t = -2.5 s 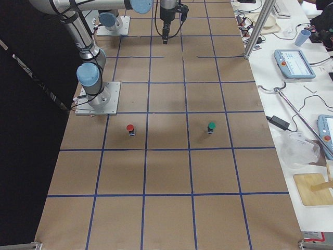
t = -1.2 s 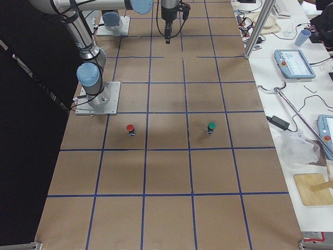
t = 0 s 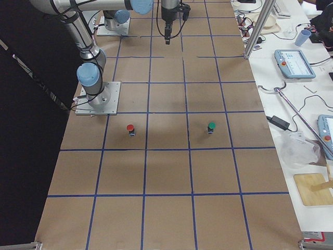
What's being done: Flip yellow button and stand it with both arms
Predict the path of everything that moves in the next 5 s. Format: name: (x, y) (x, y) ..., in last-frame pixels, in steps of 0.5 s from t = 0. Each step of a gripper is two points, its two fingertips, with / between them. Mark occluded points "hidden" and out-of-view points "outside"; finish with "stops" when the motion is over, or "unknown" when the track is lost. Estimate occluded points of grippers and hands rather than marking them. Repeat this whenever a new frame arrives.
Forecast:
robot's left gripper: outside outside/(169, 2) (172, 0)/(169, 4) (173, 2)/(168, 6) (173, 3)/(168, 6) (173, 4)/(170, 6) (174, 2)/(171, 4) outside/(172, 1) (174, 2)/(173, 1) outside (176, 1)/outside
robot's right gripper: (170, 34)/(168, 44) (170, 34)/(168, 44) (169, 34)/(168, 44) (170, 34)/(168, 44) (167, 36)/(165, 46) (167, 35)/(165, 46) (167, 37)/(166, 47) (168, 39)/(166, 49) (171, 37)/(166, 48) (177, 24)/(165, 32) (183, 15)/(168, 21)

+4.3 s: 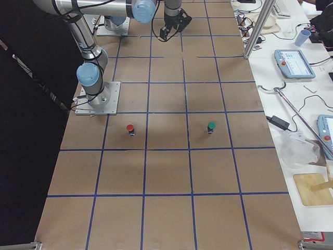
robot's left gripper: (175, 1)/outside outside (173, 3)/outside (168, 4)/outside stops
robot's right gripper: (175, 29)/(165, 39) (180, 17)/(167, 25) (183, 12)/(167, 16) (178, 11)/(163, 14) (175, 6)/(160, 9) (172, 6)/(157, 7) (170, 5)/(156, 6) stops

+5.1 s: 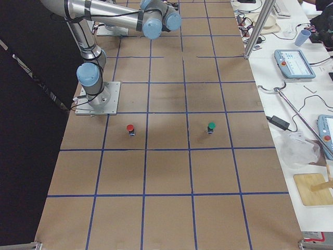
yellow push button: hidden hidden hidden hidden (165, 45) (165, 63) (165, 83) (167, 96) (169, 108) (171, 120) (172, 123)
robot's left gripper: (166, 3)/outside (166, 4)/outside (165, 5)/outside (167, 5)/outside (169, 5)/outside outside outside outside outside outside outside
robot's right gripper: (168, 5)/(157, 6) (167, 5)/(160, 5) (168, 6)/(161, 6) (171, 18)/(165, 19) (172, 40)/(165, 43) (165, 62)/(161, 67) (168, 81)/(169, 87) (168, 99)/(172, 104) (169, 108)/(174, 113) (171, 117)/(176, 120) (173, 121)/(179, 124)

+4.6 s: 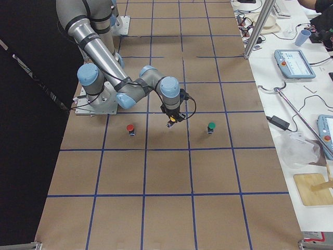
robot's right gripper: (171, 118)/(177, 121) (173, 121)/(179, 124) (173, 121)/(179, 124) (173, 121)/(179, 124) (173, 122)/(179, 125) (170, 120)/(182, 126) (169, 116)/(180, 124) (168, 97)/(174, 110) (168, 73)/(166, 84) (165, 46)/(160, 56) (161, 38)/(157, 48)

